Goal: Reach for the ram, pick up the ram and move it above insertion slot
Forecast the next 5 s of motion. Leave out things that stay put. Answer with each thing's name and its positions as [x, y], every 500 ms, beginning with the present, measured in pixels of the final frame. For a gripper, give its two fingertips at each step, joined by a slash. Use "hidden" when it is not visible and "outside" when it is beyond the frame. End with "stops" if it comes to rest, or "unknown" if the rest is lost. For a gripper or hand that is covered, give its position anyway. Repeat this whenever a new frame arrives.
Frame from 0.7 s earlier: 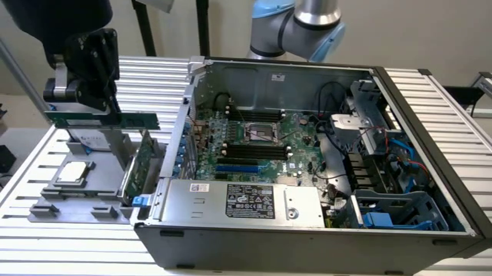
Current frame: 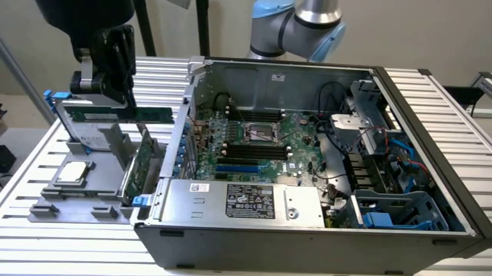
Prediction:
green RAM stick: [119, 115] [129, 108] [141, 103] [155, 101] [169, 98] [183, 96] [197, 94] [211, 94] [226, 93] [240, 92] [249, 89]
gripper: [142, 111]/[141, 113] [151, 105]/[150, 107] [159, 99]/[159, 100] [169, 94]/[169, 95] [186, 93]/[186, 94] [202, 92]/[202, 94] [218, 93]/[218, 94] [234, 93]/[234, 94] [249, 92]/[249, 94] [260, 91]/[261, 92] [265, 87]/[265, 88]

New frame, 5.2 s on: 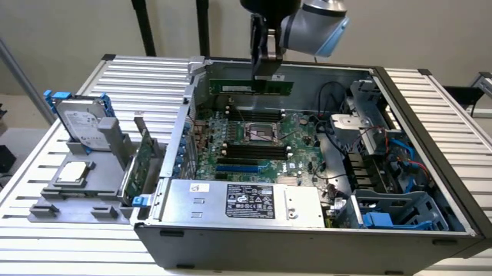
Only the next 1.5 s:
green RAM stick: [251, 87] [257, 87] [262, 89] [267, 92]
gripper: [266, 85]/[266, 87] [271, 85]/[271, 86] [276, 88]/[276, 90] [280, 91]/[281, 92]

